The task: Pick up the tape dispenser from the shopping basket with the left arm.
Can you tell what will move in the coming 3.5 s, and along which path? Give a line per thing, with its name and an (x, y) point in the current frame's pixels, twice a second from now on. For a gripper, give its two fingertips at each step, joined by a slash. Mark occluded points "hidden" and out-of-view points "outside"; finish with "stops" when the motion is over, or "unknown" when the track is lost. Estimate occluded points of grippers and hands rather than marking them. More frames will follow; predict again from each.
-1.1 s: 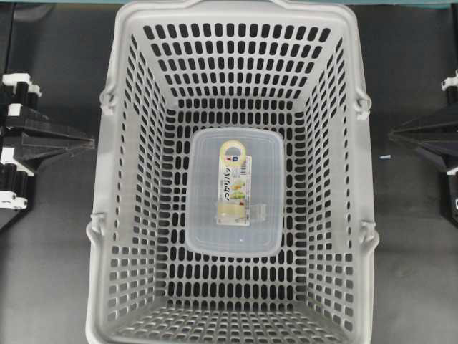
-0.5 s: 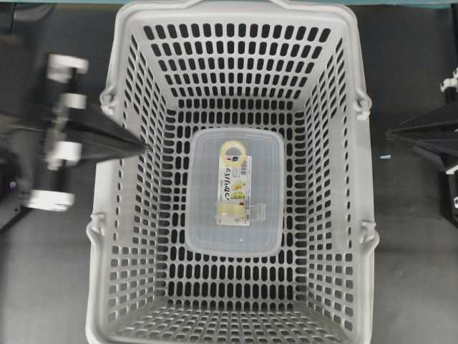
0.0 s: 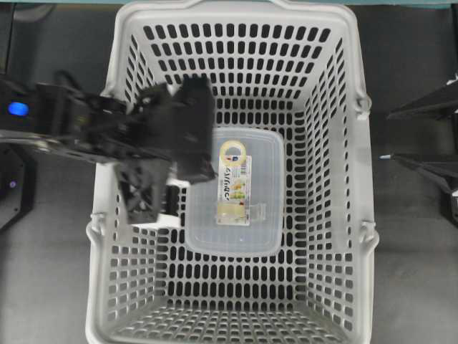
clear tape dispenser with yellowish tape: (241, 212) (241, 212) (241, 212) (244, 204) (247, 195) (249, 188) stops
left gripper: (188, 133)/(184, 188) (229, 162)/(225, 219) (230, 186)/(228, 224) (231, 182)/(229, 214) (232, 177)/(230, 204) (233, 173)/(230, 196) stops

